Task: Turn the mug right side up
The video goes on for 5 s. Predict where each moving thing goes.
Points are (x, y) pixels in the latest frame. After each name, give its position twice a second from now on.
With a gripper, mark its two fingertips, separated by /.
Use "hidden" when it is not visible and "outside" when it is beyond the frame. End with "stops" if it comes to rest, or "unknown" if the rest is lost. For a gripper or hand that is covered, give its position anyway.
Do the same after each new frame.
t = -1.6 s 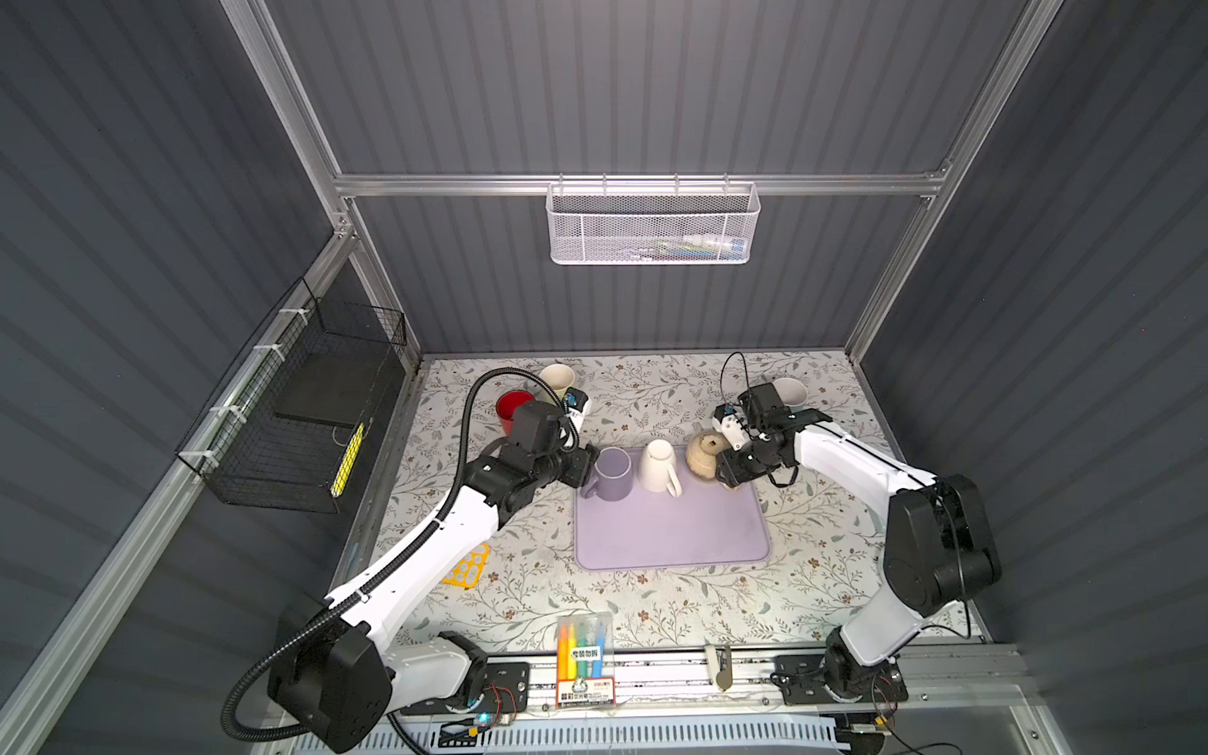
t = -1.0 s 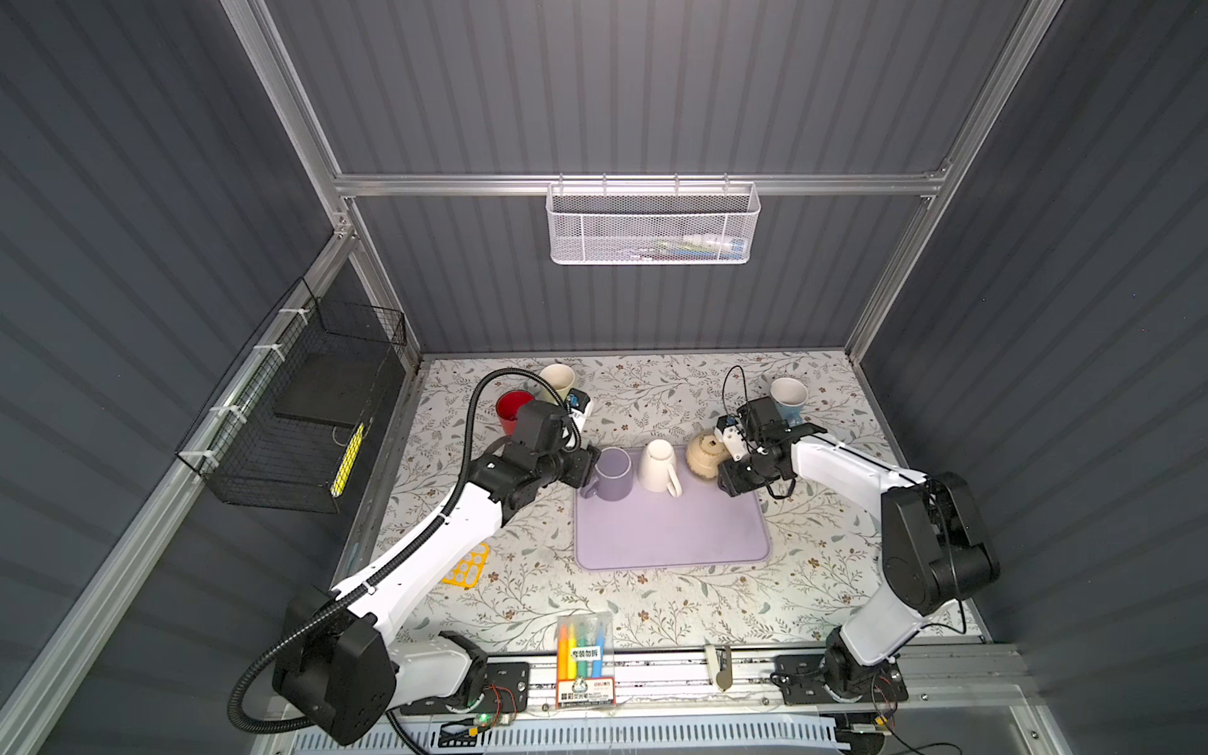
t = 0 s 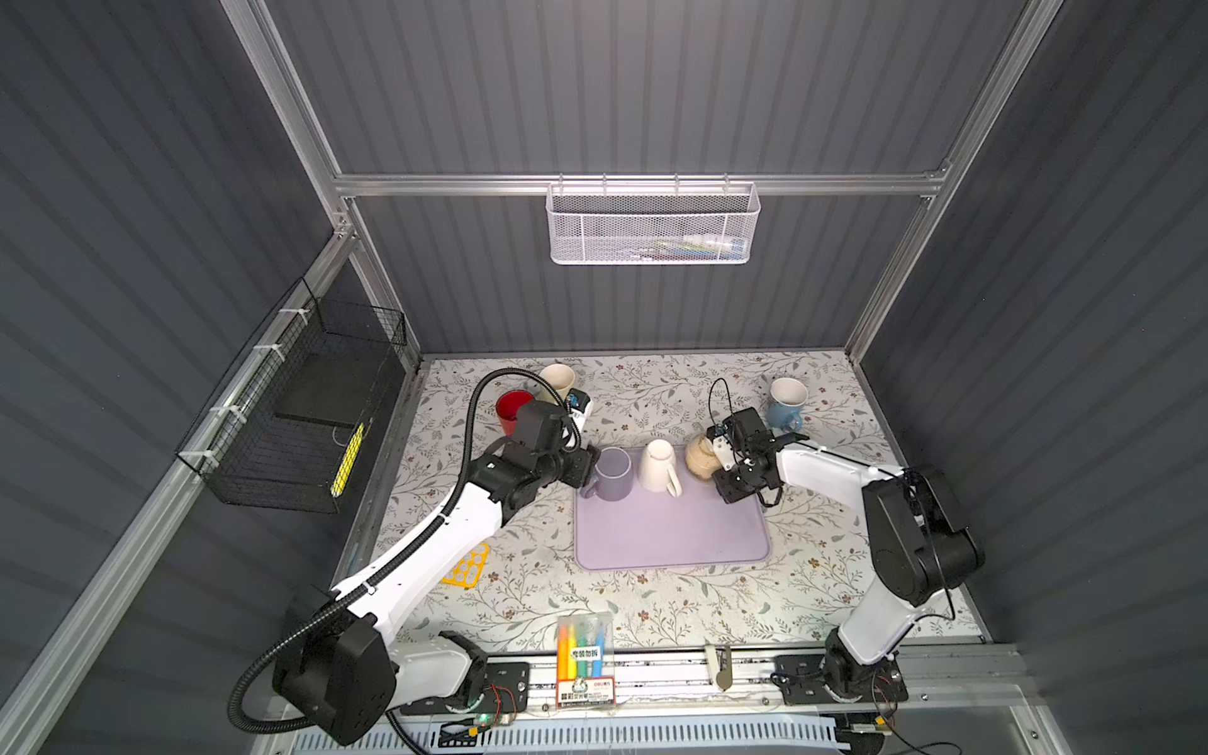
tan round mug: (706, 457) (706, 457) (706, 456) (709, 442) (704, 428) (699, 415) (694, 402) (689, 397) (682, 396) stops
robot's left gripper: (571, 441)/(599, 454) (571, 441)/(599, 454) (571, 439)/(600, 451) (572, 439)/(600, 451) (580, 439)/(609, 452) (609, 432)/(634, 446) (630, 419)/(652, 434) (656, 417)/(673, 430) (666, 404)/(680, 420) (675, 404)/(683, 414) (680, 405)/(683, 411)
robot's right gripper: (720, 487)/(728, 484) (720, 487)/(726, 485) (719, 488)/(724, 486) (718, 477)/(723, 475) (713, 458)/(718, 457) (701, 452)/(705, 451) (696, 441)/(698, 439) (689, 438)/(691, 436) (680, 443)/(681, 441) stops

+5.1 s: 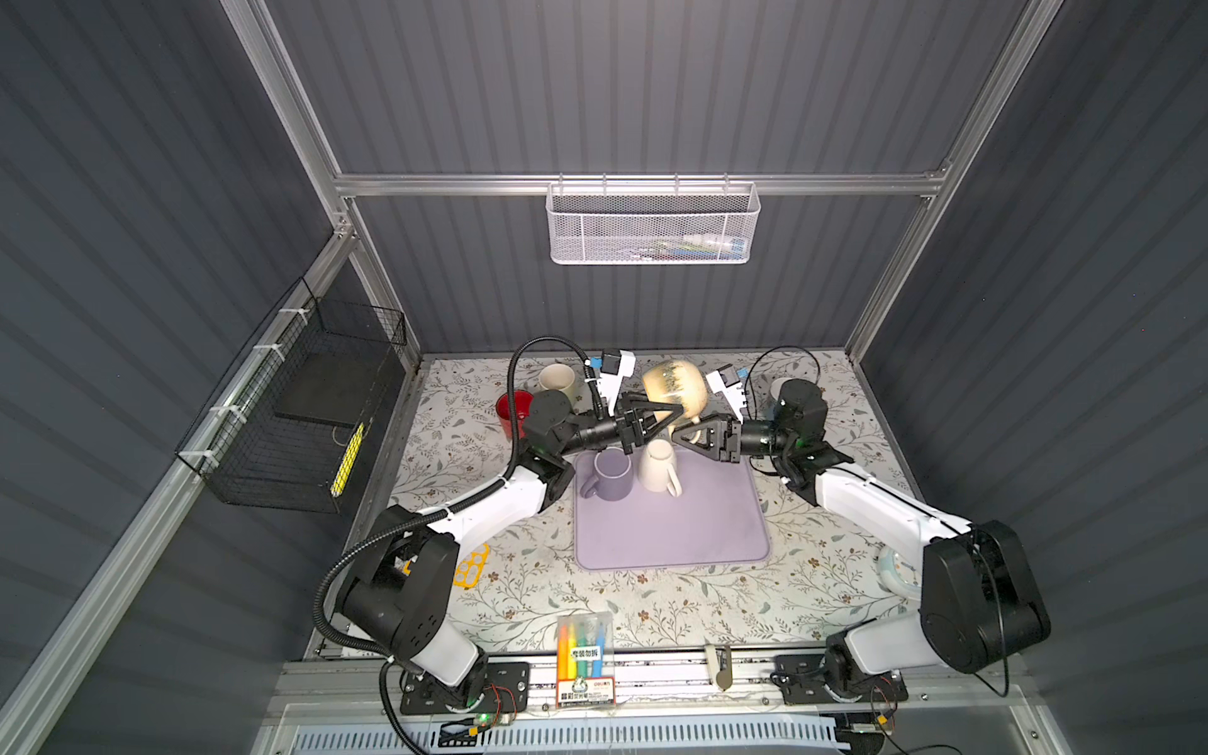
tan round mug: (674, 393) (665, 395) (645, 401) (604, 412) (558, 410) (516, 411) (480, 419) (476, 424) (474, 431) stops
robot's left gripper: (680, 405)/(683, 410) (681, 403)/(682, 405) (663, 405)/(665, 406) (626, 415)/(629, 415) (581, 411)/(585, 412) (546, 405)/(550, 405) (501, 404)/(506, 404) (491, 417)/(495, 417) (493, 428)/(496, 428) stops

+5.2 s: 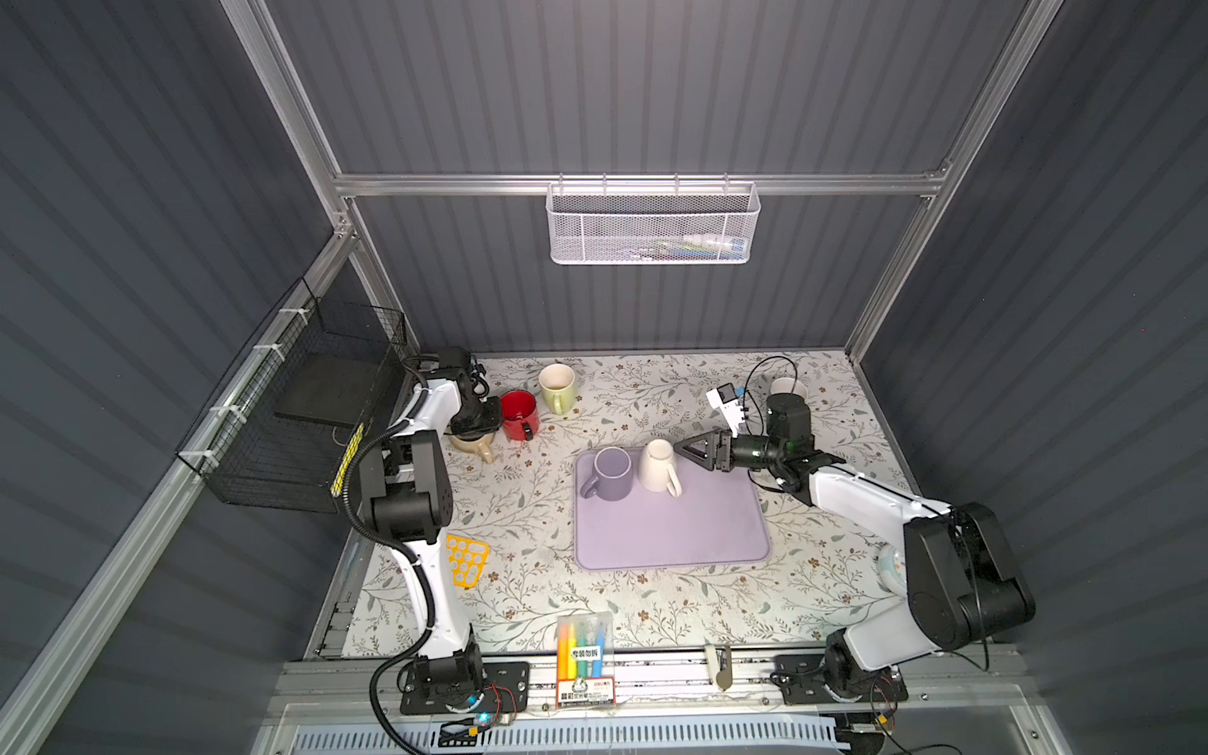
robot's left gripper: (493, 428)/(496, 427) (489, 418)/(497, 417) (488, 414)/(497, 412) (483, 403)/(499, 400) (476, 396)/(494, 394) (524, 413)/(545, 418) (564, 457)/(586, 470) (561, 482)/(593, 496) (564, 481)/(594, 495) (588, 491)/(605, 502) (594, 491)/(612, 503)

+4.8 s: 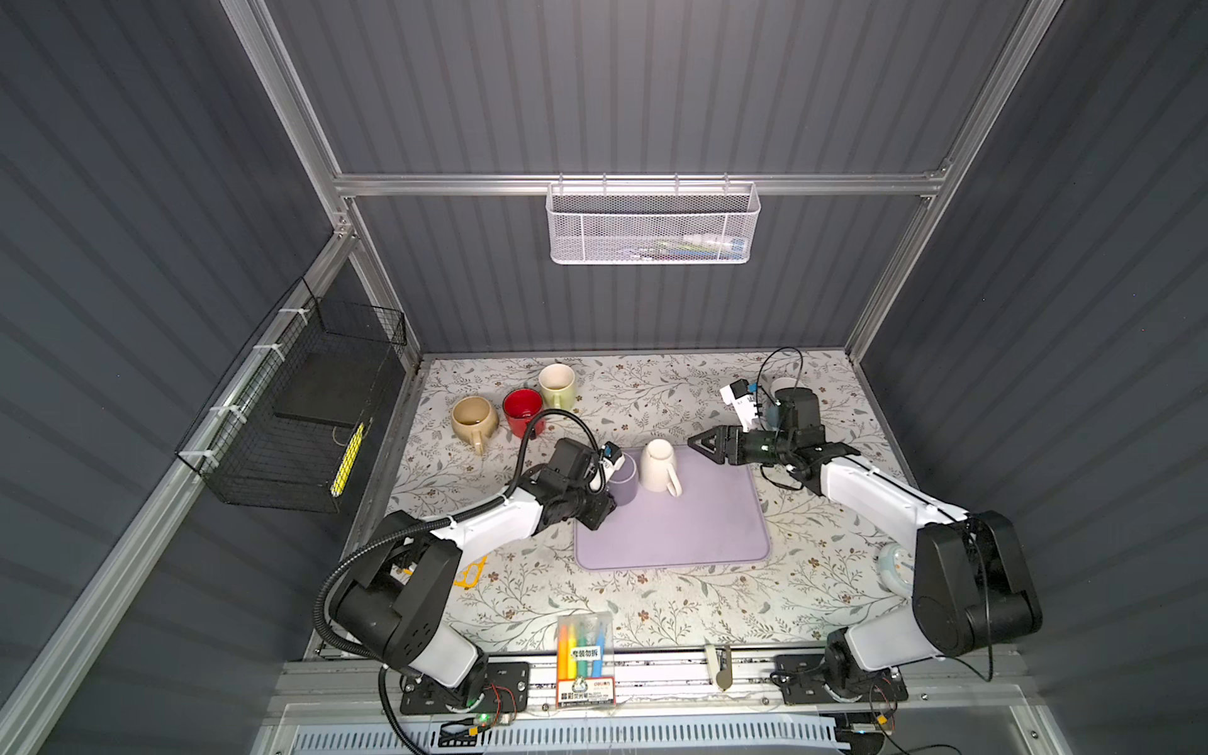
purple mug: (617, 478) (617, 478) (619, 478) (619, 478) (619, 477) (619, 474) (616, 464) (615, 447) (627, 432) (641, 420) (650, 414)
robot's left gripper: (601, 496)/(614, 506) (592, 487)/(613, 498) (596, 496)/(617, 508) (599, 504)/(613, 512) (604, 502)/(609, 505) (602, 503)/(607, 506) (599, 493)/(604, 496) (599, 470)/(604, 472) (617, 463)/(622, 464) (635, 452)/(638, 453) (644, 445)/(648, 446)
robot's right gripper: (690, 442)/(702, 440) (690, 443)/(702, 441) (689, 444)/(702, 443) (690, 444)/(703, 443) (691, 444)/(703, 443) (691, 445)/(703, 444) (691, 445)/(703, 443) (694, 444)/(705, 442) (693, 440)/(702, 436) (683, 445)/(688, 438) (671, 443)/(675, 436)

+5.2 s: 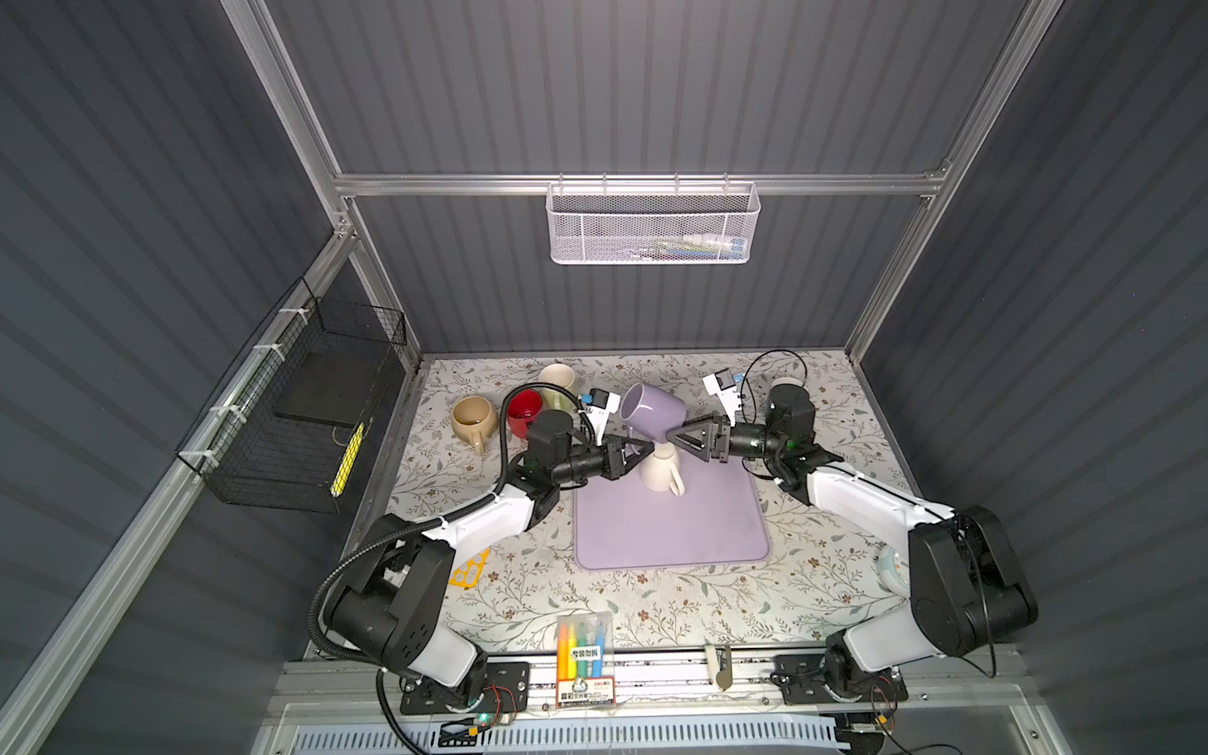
purple mug: (653, 411) (663, 409) (668, 408) (668, 409) (666, 418) (675, 425) (691, 433) (723, 444) (764, 459) (805, 468) (822, 447)
robot's left gripper: (651, 446)/(654, 447) (662, 445)/(665, 445) (667, 440)/(669, 441) (668, 441)/(673, 441) (663, 442)/(673, 442) (648, 439)/(664, 441) (625, 433)/(648, 440) (590, 433)/(619, 442) (577, 438)/(607, 448) (577, 440)/(606, 451) (571, 445)/(601, 455)
robot's right gripper: (668, 439)/(672, 432) (662, 431)/(664, 424) (665, 421)/(665, 419) (663, 420)/(663, 420) (662, 423)/(662, 423) (671, 425)/(671, 425) (684, 432)/(685, 432) (714, 433)/(716, 433) (747, 456)/(749, 456) (787, 461)/(790, 460) (821, 434)/(823, 435)

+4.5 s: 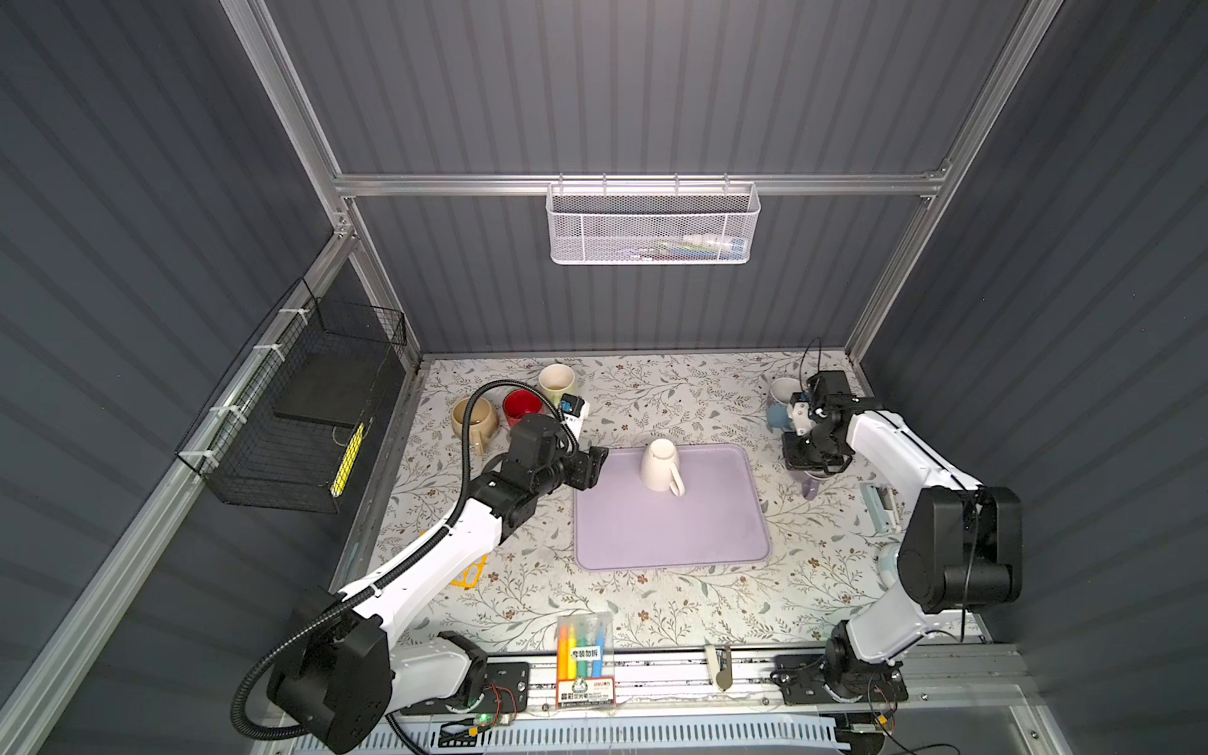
purple mug: (808, 468) (823, 445) (838, 423) (827, 415) stops
robot's right gripper: (791, 460)/(793, 460) (823, 432)/(825, 432) (821, 413)/(823, 413) (811, 406)/(813, 407) (802, 401)/(810, 401) (805, 390)/(816, 390) (792, 368)/(804, 367) (721, 453)/(731, 451) (688, 479)/(698, 477) (659, 493)/(668, 491) (672, 478)/(681, 477)

